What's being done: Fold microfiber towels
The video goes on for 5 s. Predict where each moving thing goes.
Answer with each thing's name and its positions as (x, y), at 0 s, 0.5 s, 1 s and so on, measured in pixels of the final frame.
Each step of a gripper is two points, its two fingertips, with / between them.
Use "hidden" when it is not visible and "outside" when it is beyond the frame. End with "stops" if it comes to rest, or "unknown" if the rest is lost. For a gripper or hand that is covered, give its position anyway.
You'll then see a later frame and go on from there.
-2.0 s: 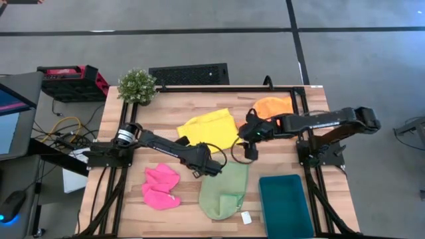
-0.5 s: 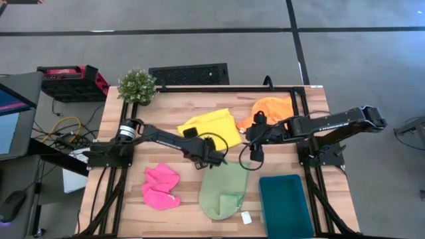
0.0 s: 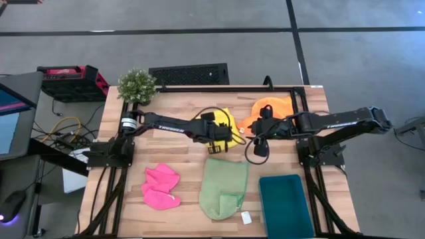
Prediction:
yellow towel: (218, 131) (219, 130) (220, 129) (220, 129) (220, 129) (220, 129) (220, 129) (221, 131) (224, 137) (239, 148) (256, 163)
robot's left gripper: (215, 131)/(215, 131) (228, 125)/(228, 125) (233, 128)/(233, 129) (233, 125)/(234, 131) (222, 129)/(223, 136) (208, 139)/(211, 147) (204, 143)/(207, 151) stops
robot's right gripper: (246, 137)/(248, 127) (249, 131)/(251, 121) (249, 131)/(251, 121) (249, 131)/(251, 121) (251, 139)/(250, 129) (237, 149)/(235, 140) (235, 145)/(233, 136) (235, 143)/(235, 143) (235, 148)/(235, 148) (250, 153)/(250, 153) (269, 169)/(269, 169)

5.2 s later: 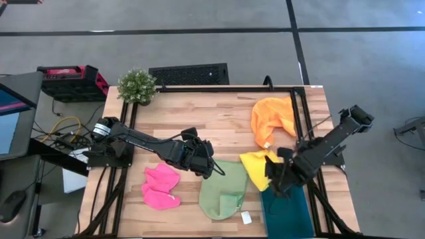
yellow towel: (261, 169) (278, 174) (280, 184) (281, 193) (280, 201) (280, 201) (280, 202) stops
robot's left gripper: (203, 143)/(205, 151) (203, 143)/(206, 151) (210, 149)/(212, 157) (210, 149)/(212, 157) (214, 159)/(214, 167) (218, 167)/(216, 175) (217, 167)/(216, 175) (213, 167)/(212, 175) (191, 173)/(192, 181) (191, 180)/(192, 188) (191, 180)/(192, 188)
robot's right gripper: (276, 174)/(276, 174) (288, 188)/(288, 188) (290, 206)/(290, 206) (291, 215)/(290, 215) (290, 219)/(290, 218) (289, 219)/(289, 217) (288, 218)/(288, 213) (294, 223)/(291, 212) (279, 212)/(276, 201) (251, 191)/(248, 180) (241, 168)/(242, 159)

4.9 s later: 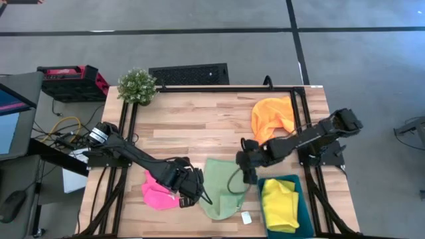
green towel: (223, 188) (223, 188) (223, 188) (223, 185) (228, 176) (236, 168) (239, 162) (237, 152) stops
robot's left gripper: (191, 180)/(192, 188) (191, 180)/(192, 188) (192, 180)/(193, 188) (192, 180)/(193, 188) (201, 163)/(203, 171) (215, 166)/(215, 174) (226, 169)/(226, 177) (230, 176)/(230, 183) (231, 172)/(231, 179) (231, 167)/(231, 174) (231, 170)/(231, 170)
robot's right gripper: (241, 169)/(241, 160) (244, 170)/(244, 161) (245, 166)/(245, 164) (241, 159)/(241, 159) (241, 146)/(241, 146) (240, 129)/(240, 129) (239, 121)/(239, 121) (239, 112)/(239, 112) stops

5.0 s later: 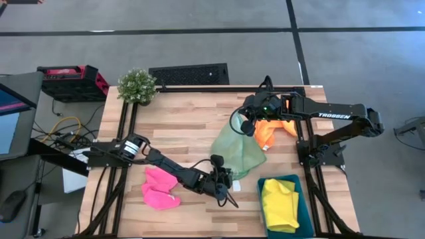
green towel: (237, 149) (239, 146) (226, 139) (215, 108) (220, 113) (222, 122) (219, 135) (214, 143) (213, 146) (211, 149) (211, 150)
robot's left gripper: (231, 170)/(231, 170) (225, 159)/(225, 159) (202, 125)/(202, 125) (184, 86)/(184, 86) (194, 97)/(194, 97) (191, 128)/(191, 129) (192, 155)/(192, 155) (187, 170)/(187, 170) (187, 177)/(187, 177) (186, 177)/(187, 181) (186, 180)/(186, 186)
robot's right gripper: (239, 112)/(239, 112) (248, 108)/(248, 108) (256, 109)/(256, 109) (254, 85)/(254, 84) (254, 88)/(254, 88) (257, 122)/(257, 122) (259, 146)/(259, 146) (258, 159)/(258, 159) (254, 162)/(254, 162) stops

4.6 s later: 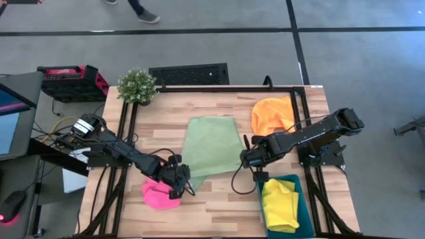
green towel: (211, 150) (211, 150) (211, 150) (210, 150) (210, 150) (211, 148) (210, 137) (207, 123) (209, 119) (211, 115) (212, 119)
robot's left gripper: (186, 178)/(186, 183) (187, 181)/(186, 187) (197, 190)/(196, 196) (201, 192)/(200, 198) (196, 189)/(196, 192) (196, 184)/(196, 184) (191, 147)/(191, 147) (170, 92)/(170, 92) (177, 66)/(177, 66) (179, 97)/(179, 97) (179, 131)/(179, 131)
robot's right gripper: (254, 162)/(254, 162) (254, 162)/(254, 162) (253, 160)/(253, 159) (253, 157)/(253, 157) (253, 157)/(253, 157) (254, 157)/(254, 156) (246, 130)/(246, 129) (252, 82)/(252, 82) (253, 64)/(253, 64) (261, 95)/(261, 95) (255, 129)/(256, 129)

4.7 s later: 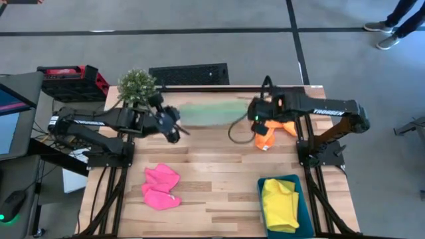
green towel: (212, 114) (212, 122) (213, 130) (213, 135) (214, 130) (214, 127) stops
robot's left gripper: (179, 112)/(179, 112) (178, 141)/(178, 141) (178, 160)/(178, 160) (181, 153)/(181, 153) (181, 135)/(181, 135) (180, 127)/(180, 127) (179, 125)/(179, 125) (177, 116)/(180, 119) (190, 125)/(192, 129) (196, 131)/(196, 135) (195, 127)/(196, 131)
robot's right gripper: (261, 109)/(261, 109) (252, 142)/(253, 142) (252, 160)/(253, 160) (250, 146)/(250, 146) (251, 126)/(251, 125) (251, 116)/(251, 116) (249, 118)/(250, 118) (249, 117)/(252, 114) (248, 120)/(252, 114) (246, 124)/(250, 118) (245, 123)/(249, 117)

